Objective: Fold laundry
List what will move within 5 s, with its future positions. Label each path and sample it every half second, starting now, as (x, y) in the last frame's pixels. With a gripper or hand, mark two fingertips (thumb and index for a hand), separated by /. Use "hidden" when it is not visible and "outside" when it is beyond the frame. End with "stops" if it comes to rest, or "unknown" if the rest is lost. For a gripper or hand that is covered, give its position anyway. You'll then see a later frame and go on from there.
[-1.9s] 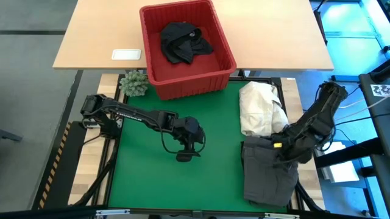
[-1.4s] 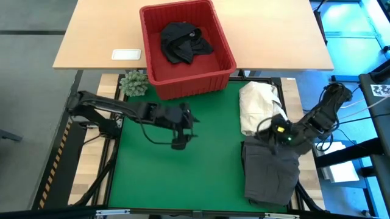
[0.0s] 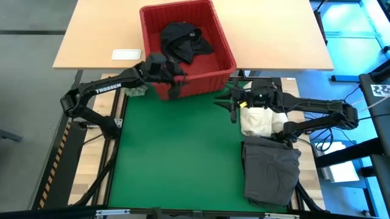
red plastic basket: (187, 49) (186, 48) (187, 48) (189, 49) (197, 58) (205, 66) (208, 70) (207, 72) (207, 74) (207, 74) (205, 71)
black shorts: (183, 43) (184, 42) (185, 43) (187, 43) (198, 52) (209, 61) (213, 66) (212, 68) stops
left gripper: (186, 74)/(184, 85) (180, 72)/(177, 85) (174, 75)/(170, 85) (172, 79)/(169, 85) (172, 90)/(170, 95) (171, 101)/(170, 105) (171, 107)/(170, 110) (170, 109)/(170, 113) stops
right gripper: (215, 97)/(214, 103) (218, 88)/(216, 92) (219, 85)/(217, 89) (214, 86)/(212, 90) (209, 76)/(207, 84) (205, 67)/(202, 77) (204, 63)/(201, 73) (205, 64)/(203, 70) (205, 63)/(203, 67) (204, 56)/(202, 60) (208, 51)/(206, 55)
hand on the right: outside outside outside outside outside (224, 218)/(232, 212) (225, 212)/(234, 205) (227, 203)/(237, 195) (228, 197)/(239, 187) (226, 202)/(236, 192) (224, 206)/(233, 196)

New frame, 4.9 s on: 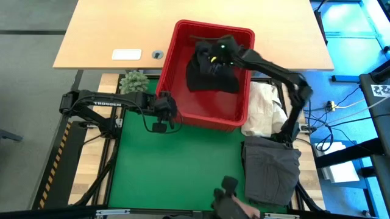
red plastic basket: (207, 74) (198, 59) (191, 47) stops
black shorts: (211, 69) (210, 73) (210, 77) (208, 86) (207, 95) (205, 104) (201, 121) (197, 138) (193, 141) (191, 142) (190, 141)
left gripper: (171, 113)/(171, 116) (177, 99)/(177, 102) (174, 83)/(174, 87) (173, 78)/(172, 84) (172, 74)/(171, 81) (171, 69)/(169, 78) (170, 88)/(167, 100) (168, 108)/(166, 122) (172, 125)/(170, 138) (176, 132)/(175, 143) (177, 133)/(177, 137)
right gripper: (203, 51)/(202, 54) (227, 55)/(225, 58) (223, 72)/(222, 76) (223, 81)/(222, 85) (222, 89)/(222, 93) (222, 98)/(222, 102) (209, 115)/(210, 119) (197, 133)/(199, 136) (188, 142)/(190, 145) (183, 147)/(185, 150) (182, 146)/(184, 149)

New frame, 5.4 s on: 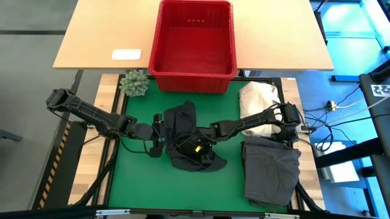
black shorts: (190, 140) (190, 140) (189, 140) (188, 140) (189, 140) (189, 140) (190, 135) (191, 128) (192, 121) stops
left gripper: (177, 134)/(177, 136) (177, 134)/(177, 136) (177, 134)/(177, 136) (176, 134)/(176, 136) (178, 135)/(177, 139) (179, 137)/(178, 143) (181, 135)/(180, 143) (182, 132)/(181, 142) (184, 128)/(182, 140) (185, 128)/(183, 139) (186, 129)/(185, 137)
right gripper: (182, 145)/(183, 148) (182, 145)/(183, 148) (182, 145)/(183, 148) (182, 145)/(183, 148) (182, 146)/(184, 149) (183, 146)/(185, 149) (186, 143)/(187, 146) (189, 138)/(189, 141) (192, 134)/(192, 137) (192, 136)/(191, 139) (192, 139)/(191, 142)

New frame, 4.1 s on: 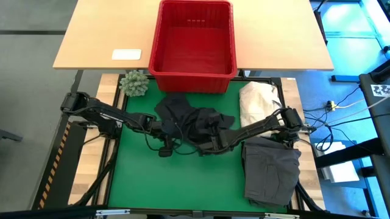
black shorts: (192, 120) (191, 121) (191, 123) (190, 124) (191, 124) (191, 124) (192, 124) (186, 128) (180, 133) (176, 138) (174, 140)
left gripper: (184, 128)/(182, 140) (185, 128)/(184, 138) (187, 129)/(185, 137) (188, 130)/(187, 136) (189, 130)/(188, 135) (190, 131)/(189, 135) (191, 134)/(190, 137) (172, 150)/(173, 153) (161, 155)/(162, 158) (159, 163)/(159, 167) (160, 165)/(159, 173)
right gripper: (193, 133)/(192, 136) (192, 136)/(191, 139) (192, 139)/(191, 142) (191, 142)/(190, 145) (191, 142)/(190, 145) (190, 143)/(189, 146) (190, 143)/(189, 146) (190, 145)/(189, 148) (190, 148)/(190, 151) (190, 149)/(190, 153) (192, 150)/(193, 158)

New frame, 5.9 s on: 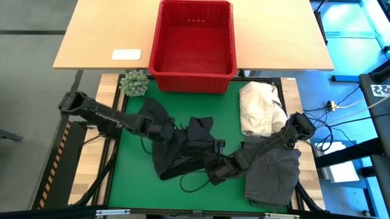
black shorts: (175, 141) (176, 141) (177, 141) (177, 142) (177, 143) (173, 151) (170, 156) (177, 148) (176, 129) (177, 121) (180, 115)
left gripper: (180, 131)/(175, 144) (182, 122)/(174, 133) (179, 125)/(174, 131) (178, 130)/(175, 132) (172, 149)/(170, 151) (153, 171)/(152, 174) (148, 173)/(147, 176) (139, 155)/(139, 158) (131, 120)/(131, 123) (131, 112)/(131, 116) (133, 112)/(134, 116)
right gripper: (199, 153)/(196, 167) (202, 153)/(202, 167) (204, 156)/(204, 165) (204, 153)/(204, 156) (204, 154)/(204, 157) (205, 155)/(205, 158) (204, 154)/(204, 157) (212, 140)/(212, 143) (226, 108)/(225, 112) (228, 97)/(227, 101) (227, 93)/(227, 96)

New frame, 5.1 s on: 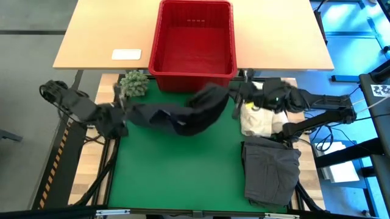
black shorts: (180, 114) (184, 134) (187, 152) (186, 159) (186, 162) (186, 162) (186, 162) (186, 159) (184, 149) (183, 145) (183, 145)
left gripper: (133, 113)/(134, 116) (144, 147)/(144, 150) (153, 177)/(151, 180) (152, 176)/(149, 184) (153, 164)/(147, 176) (154, 152)/(146, 163) (151, 148)/(145, 156) (147, 148)/(145, 151) (150, 139)/(147, 143) (157, 136)/(151, 145) (165, 141)/(157, 153)
right gripper: (227, 92)/(227, 96) (228, 131)/(228, 134) (228, 164)/(230, 168) (225, 163)/(230, 172) (216, 152)/(219, 166) (203, 129)/(207, 142) (199, 119)/(201, 128) (200, 117)/(200, 121) (199, 113)/(199, 117) (198, 113)/(200, 122) (195, 119)/(197, 131)

